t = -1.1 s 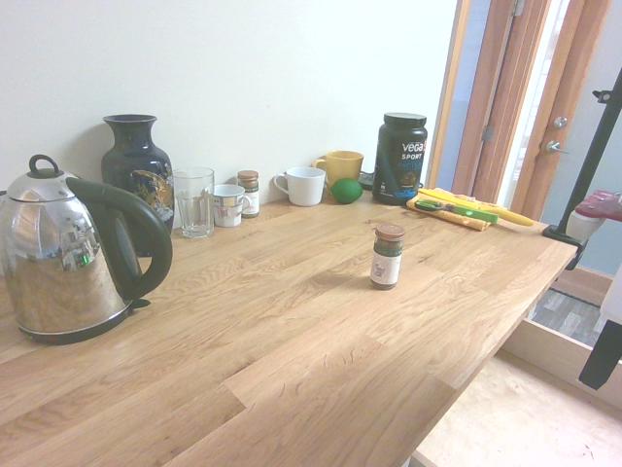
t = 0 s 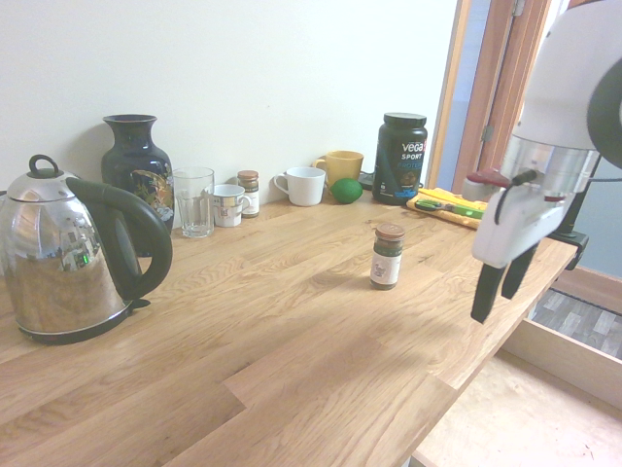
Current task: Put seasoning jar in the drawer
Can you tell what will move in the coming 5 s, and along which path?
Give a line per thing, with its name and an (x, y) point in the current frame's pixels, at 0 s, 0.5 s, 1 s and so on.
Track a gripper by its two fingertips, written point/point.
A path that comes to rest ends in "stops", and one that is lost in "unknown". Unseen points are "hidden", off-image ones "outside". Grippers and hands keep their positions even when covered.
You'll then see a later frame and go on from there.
seasoning jar with copper lid: (387, 257) (387, 257) (387, 257) (387, 257) (387, 257) (387, 257) (387, 257) (387, 257) (387, 249) (388, 236) (413, 238)
robot gripper: (478, 321)/(506, 297) (437, 298)/(467, 278) (395, 275)/(428, 259) (367, 262)/(401, 248) (363, 270)/(398, 255) (366, 278)/(399, 264) (369, 278)/(397, 266) (372, 278)/(395, 268) (374, 271)/(395, 261) (374, 259)/(396, 249) (397, 261)/(419, 251)

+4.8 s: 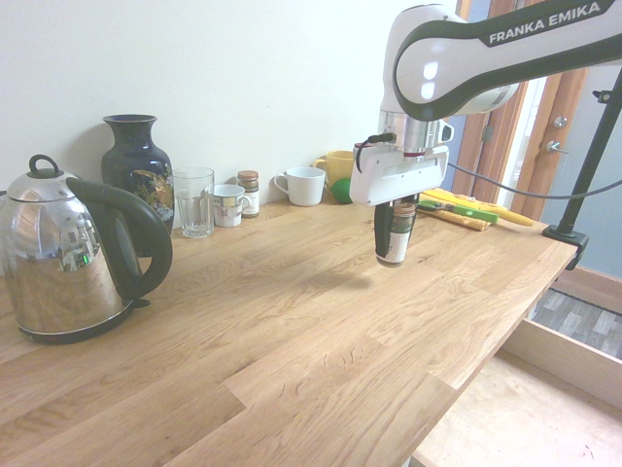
seasoning jar with copper lid: (397, 234) (438, 244) (498, 270) (567, 306) (600, 347) (588, 390) (575, 421) (568, 434) (565, 442) stops
robot gripper: (381, 257)/(403, 247) (422, 267)/(443, 257) (478, 295)/(498, 282) (545, 333)/(562, 317) (583, 374)/(599, 356) (570, 416)/(586, 397) (557, 446)/(572, 427) (551, 458)/(567, 439) (547, 465)/(565, 446) (543, 448)/(567, 422) (540, 438)/(569, 408)

